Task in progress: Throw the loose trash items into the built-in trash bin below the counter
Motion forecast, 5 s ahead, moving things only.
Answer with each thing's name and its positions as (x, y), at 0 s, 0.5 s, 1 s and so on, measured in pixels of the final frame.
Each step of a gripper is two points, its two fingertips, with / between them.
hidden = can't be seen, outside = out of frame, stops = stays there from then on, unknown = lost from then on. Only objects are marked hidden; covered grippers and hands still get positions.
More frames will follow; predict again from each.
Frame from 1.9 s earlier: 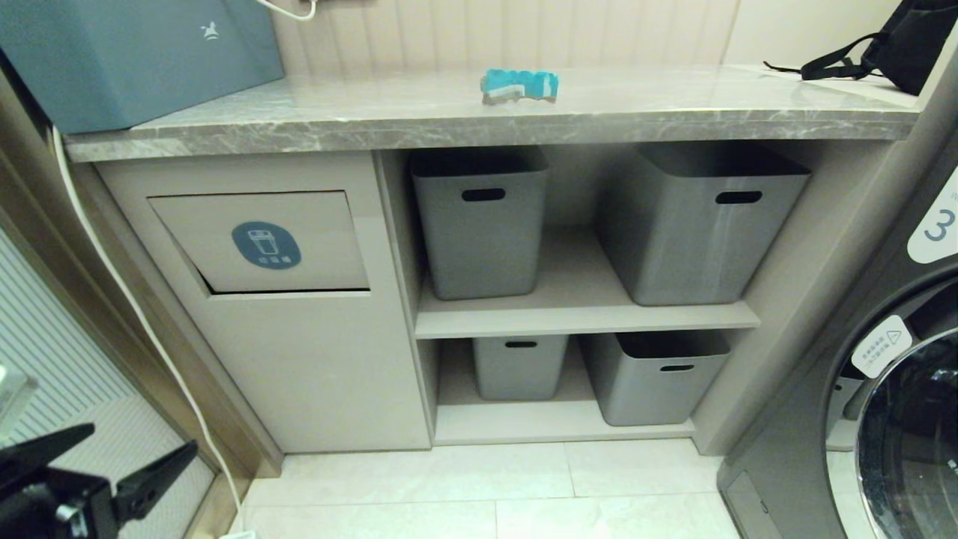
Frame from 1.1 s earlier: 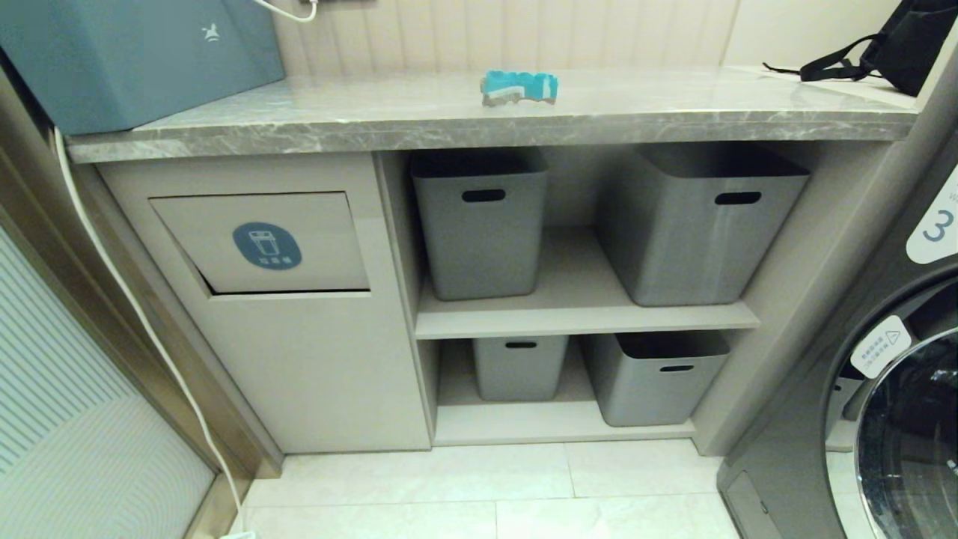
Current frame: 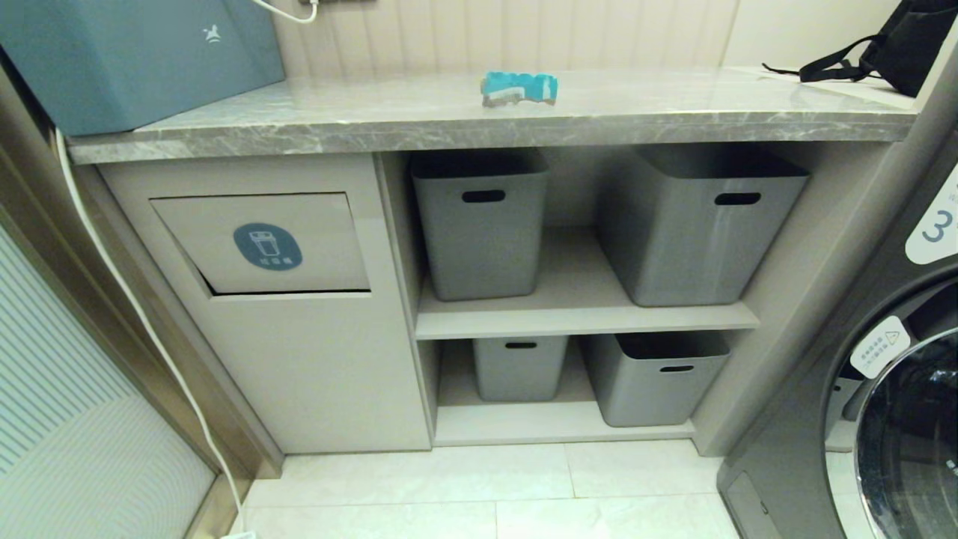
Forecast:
teal torn wrapper: (519, 87) (518, 132) (516, 186) (515, 225) (516, 251) (517, 272) (521, 309) (522, 325) stops
trash bin flap with blue label: (265, 243) (278, 272) (295, 307) (306, 333) (302, 356) (290, 381) (264, 425) (253, 442) stops
robot's left gripper: outside outside outside outside outside outside outside outside (2, 461)/(30, 481) (308, 260)/(354, 295) (466, 280)/(511, 329)

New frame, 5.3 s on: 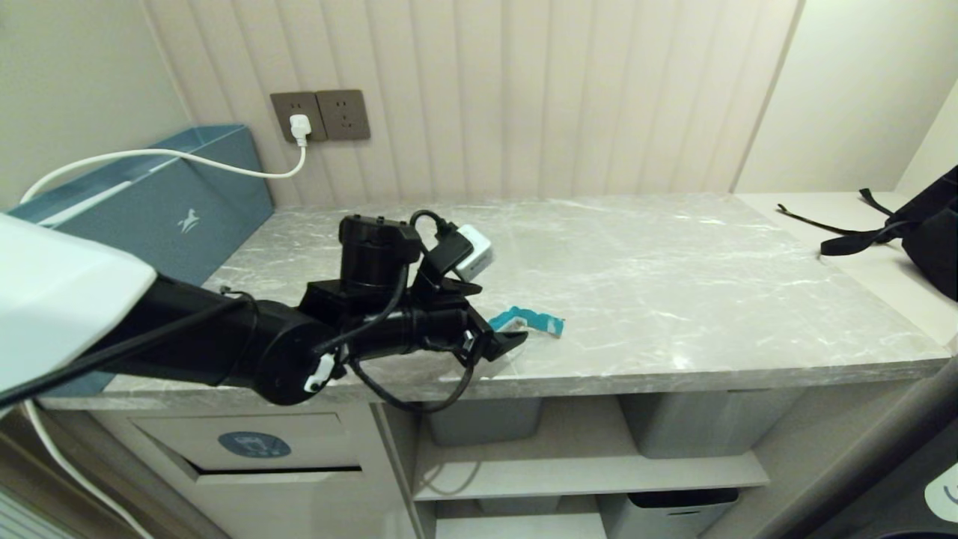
teal torn wrapper: (522, 325) (516, 319) (510, 314) (492, 304) (310, 234) (106, 370) (129, 530) hidden hidden hidden hidden
robot's left gripper: (484, 292)/(530, 341) (493, 302)/(531, 341) (514, 319)/(516, 321) (491, 308)/(493, 309) (306, 245)/(308, 246) (99, 374)/(102, 374) outside outside outside outside outside

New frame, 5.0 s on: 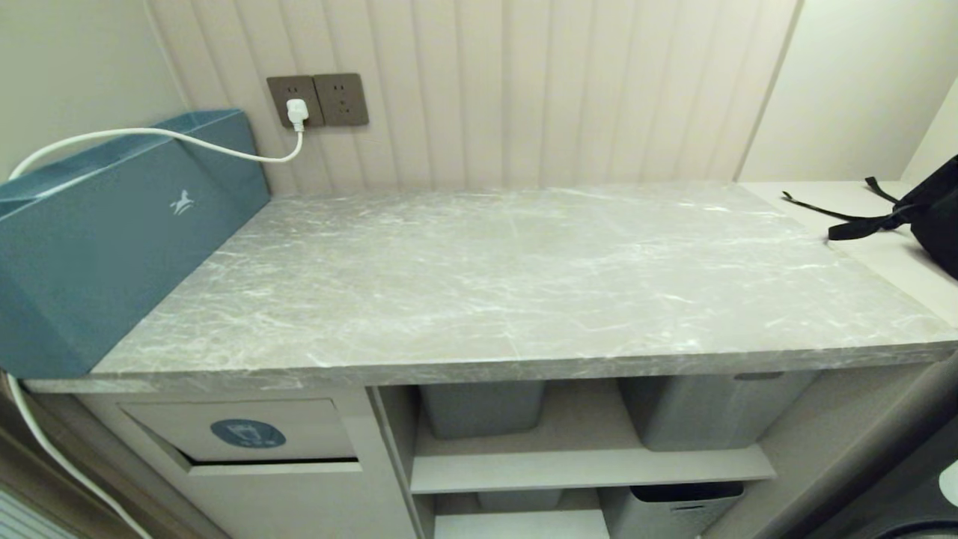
teal torn wrapper: hidden hidden hidden hidden hidden (72, 407) (122, 389) (196, 365) (232, 364) (251, 362) (264, 359)
trash bin flap with blue label: (247, 431) (226, 400) (199, 365) (183, 342) (175, 331) (175, 331) (175, 331) (175, 331) (175, 331) (176, 328) (177, 323)
robot's left gripper: outside outside outside outside outside (13, 491)/(16, 492) (148, 383)/(150, 382) (191, 391)/(193, 391) (225, 371)/(227, 371) (239, 358)/(241, 358) (237, 355)/(251, 355)

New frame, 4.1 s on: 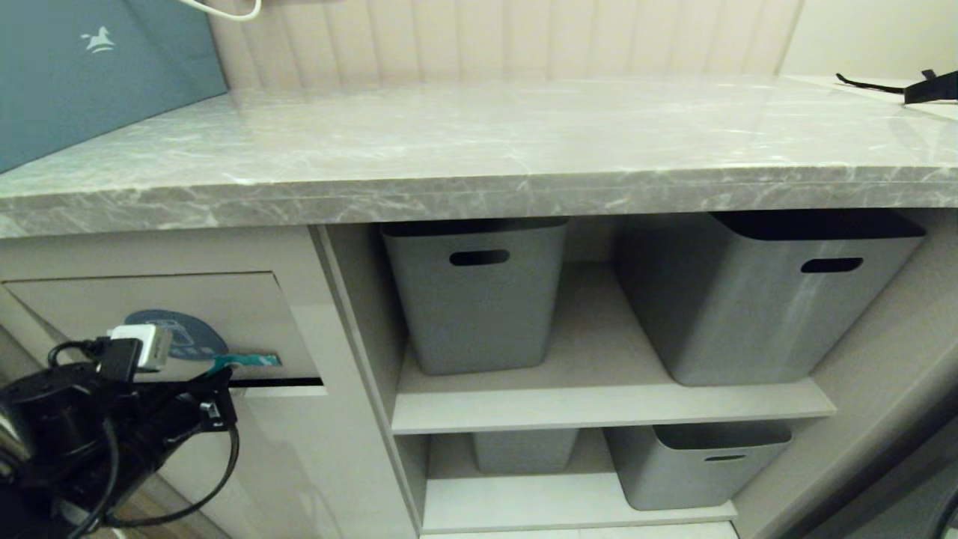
teal torn wrapper: (241, 364) (255, 361) (268, 358) (277, 356) hidden hidden hidden hidden hidden hidden hidden
robot's left gripper: (230, 369)/(232, 369) (241, 356)/(243, 356) (231, 352)/(258, 352) (224, 350)/(276, 351) (228, 342)/(287, 344) (227, 342)/(286, 351) (198, 376)/(267, 387) (172, 391)/(216, 398) (95, 415)/(98, 416) outside outside

